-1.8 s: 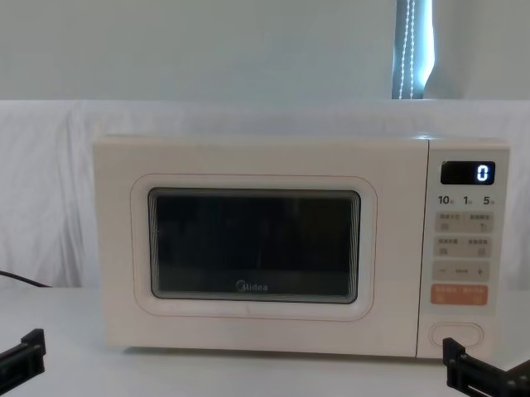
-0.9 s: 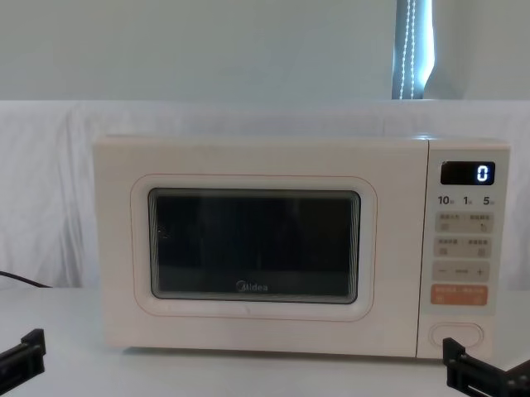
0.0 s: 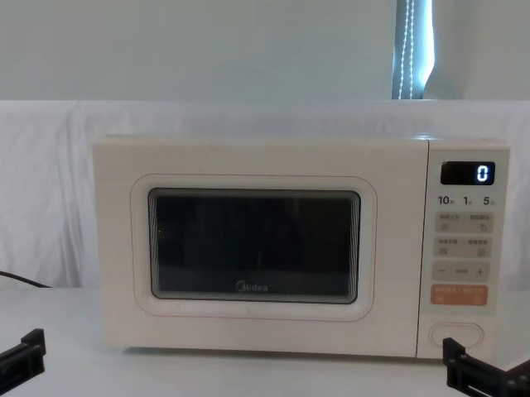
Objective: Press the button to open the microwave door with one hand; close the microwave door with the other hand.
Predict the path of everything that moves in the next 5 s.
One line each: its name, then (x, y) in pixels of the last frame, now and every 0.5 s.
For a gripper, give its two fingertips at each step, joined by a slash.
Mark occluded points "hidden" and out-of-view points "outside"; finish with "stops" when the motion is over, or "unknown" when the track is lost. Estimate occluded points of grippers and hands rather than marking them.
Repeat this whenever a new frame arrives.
right gripper: (449, 349)/(528, 332) (459, 346)/(525, 332) (472, 344)/(517, 335) (486, 343)/(508, 338) (497, 332)/(507, 331) (491, 314)/(501, 312) (483, 313)/(492, 311) (473, 323)/(481, 321) (450, 335)/(459, 333) stops

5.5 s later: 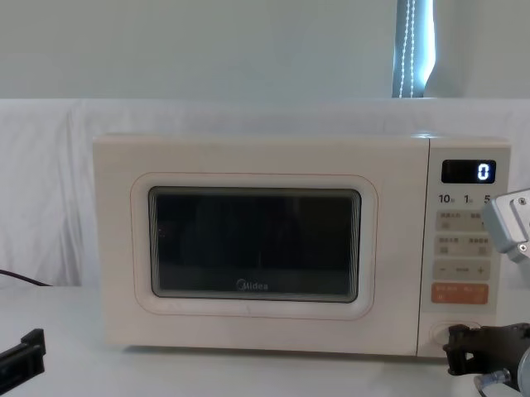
cream microwave door with window: (259, 246) (259, 246) (259, 246) (259, 246) (250, 258) (229, 269) (159, 275) (122, 275) stops
right gripper: (452, 334)/(460, 332) (456, 336)/(464, 335) (455, 335)/(463, 333) (450, 332)/(459, 331) (442, 332)/(450, 330) (439, 331)/(447, 330) (454, 330)/(462, 329) (465, 329)/(474, 328) (494, 327)/(502, 325) outside outside

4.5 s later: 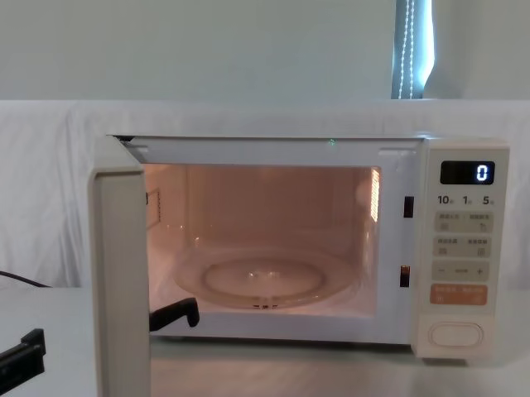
left gripper: (40, 341)/(0, 368) (40, 341)/(0, 368) (40, 341)/(0, 368) (40, 341)/(0, 368) (40, 341)/(0, 368) (40, 341)/(0, 368) (40, 341)/(0, 368) (40, 341)/(0, 368) (34, 340)/(0, 368) (15, 340)/(0, 368) outside

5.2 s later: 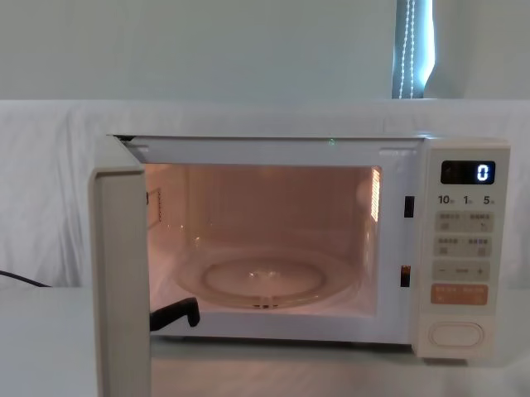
cream microwave door with window: (122, 275) (122, 275) (122, 275) (122, 275) (122, 275) (140, 274) (193, 272) (228, 270) (246, 267) (258, 264) (262, 259)
left gripper: outside outside outside outside (15, 217)/(0, 227) (100, 195)/(51, 200) (161, 181)/(124, 184) (207, 177)/(187, 181) (236, 173)/(227, 176) (247, 177)/(244, 180) (263, 178)/(266, 181)

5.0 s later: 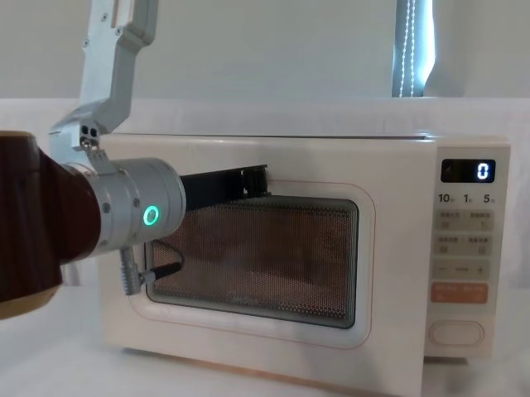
cream microwave door with window: (262, 259) (263, 252) (262, 249) stops
left gripper: (263, 178)/(266, 181) (264, 174)/(268, 175) (264, 171)/(269, 172) (266, 170)/(272, 170) (268, 172)/(274, 172) (261, 168)/(266, 168) (243, 156)/(246, 157) (212, 151)/(195, 159) (173, 173)/(130, 187) (132, 222)/(78, 241) (85, 282)/(32, 308)

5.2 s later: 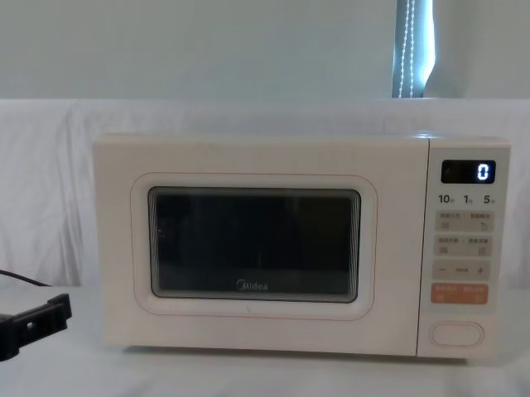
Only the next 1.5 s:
left gripper: (66, 306)/(14, 335) (67, 326)/(19, 357) stops

